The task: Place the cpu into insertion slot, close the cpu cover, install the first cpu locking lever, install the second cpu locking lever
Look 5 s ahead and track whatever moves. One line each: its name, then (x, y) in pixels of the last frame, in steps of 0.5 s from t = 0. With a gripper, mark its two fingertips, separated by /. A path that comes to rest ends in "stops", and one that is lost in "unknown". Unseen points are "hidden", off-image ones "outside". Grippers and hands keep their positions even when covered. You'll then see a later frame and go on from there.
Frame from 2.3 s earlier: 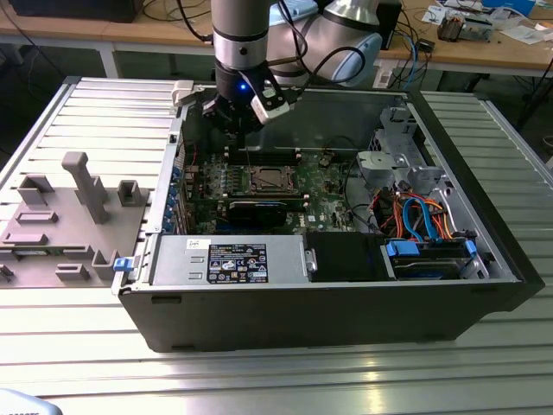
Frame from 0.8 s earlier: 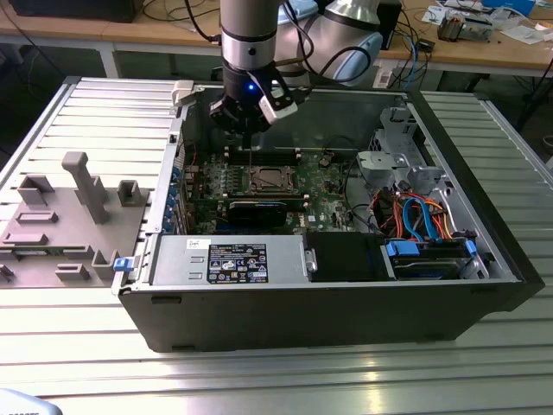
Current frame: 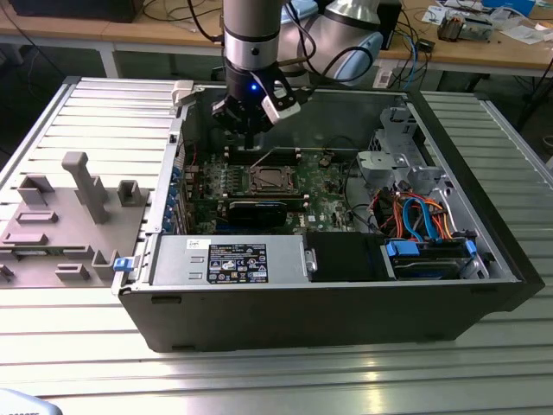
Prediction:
gripper: (249, 147)/(249, 147) (250, 147)/(250, 147) (251, 147)/(251, 147) (251, 147)/(251, 147) (251, 147)/(251, 147) (251, 147)/(251, 147) (251, 150)/(251, 150) (251, 153)/(251, 153) (253, 155)/(253, 155) (254, 156)/(253, 156) (261, 161)/(261, 161)

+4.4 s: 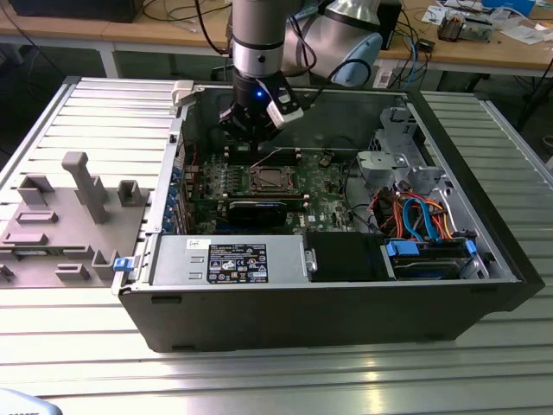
gripper: (253, 156)/(253, 156) (263, 161)/(263, 161) (255, 160)/(255, 160) (255, 160)/(255, 160) (256, 162)/(255, 162) (257, 163)/(257, 163) (261, 164)/(261, 164) (267, 165)/(267, 165) (271, 166)/(271, 166) (275, 167)/(275, 167) (277, 166)/(276, 166)

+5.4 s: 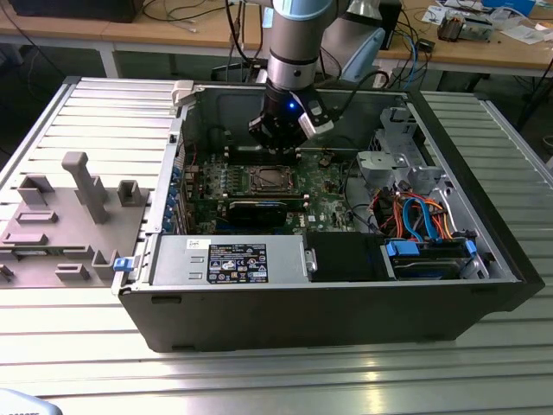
gripper: (277, 162)/(277, 162) (277, 161)/(277, 161) (278, 168)/(278, 168) (279, 174)/(278, 174) (279, 174)/(279, 174) (279, 169)/(279, 169) (280, 168)/(279, 168) (280, 168)/(279, 168) (280, 169)/(280, 169) stops

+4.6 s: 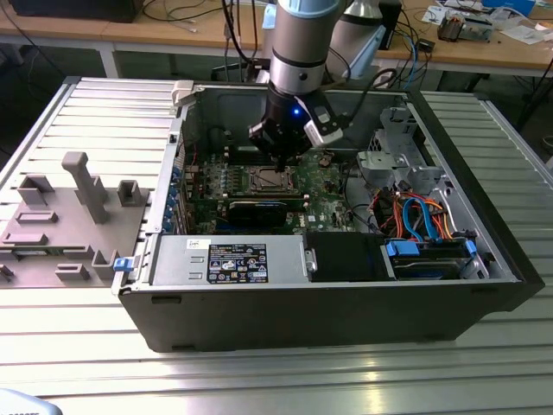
gripper: (280, 170)/(280, 170) (280, 174)/(280, 174) (281, 176)/(280, 176) (281, 177)/(280, 177) (281, 178)/(281, 178) (281, 179)/(281, 179) (281, 181)/(281, 181) (281, 183)/(281, 183) (281, 185)/(281, 185) (276, 184)/(276, 184) (271, 186)/(270, 186)

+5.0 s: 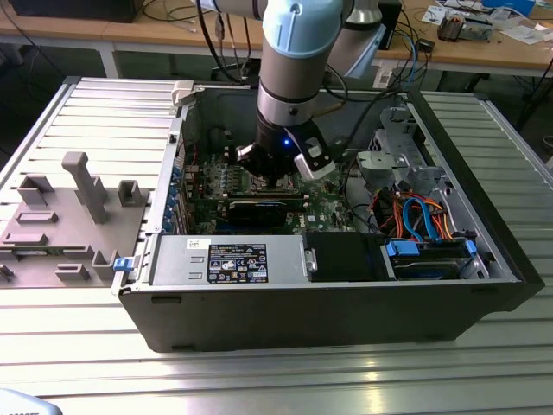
gripper: (271, 186)/(270, 186) (263, 188)/(263, 188) (253, 191)/(253, 191) (246, 192)/(246, 192) (245, 192)/(244, 192) (244, 189)/(244, 189) (244, 189)/(244, 189) (251, 186)/(250, 186) (259, 184)/(258, 184) (269, 179)/(268, 179) (273, 176)/(272, 176)

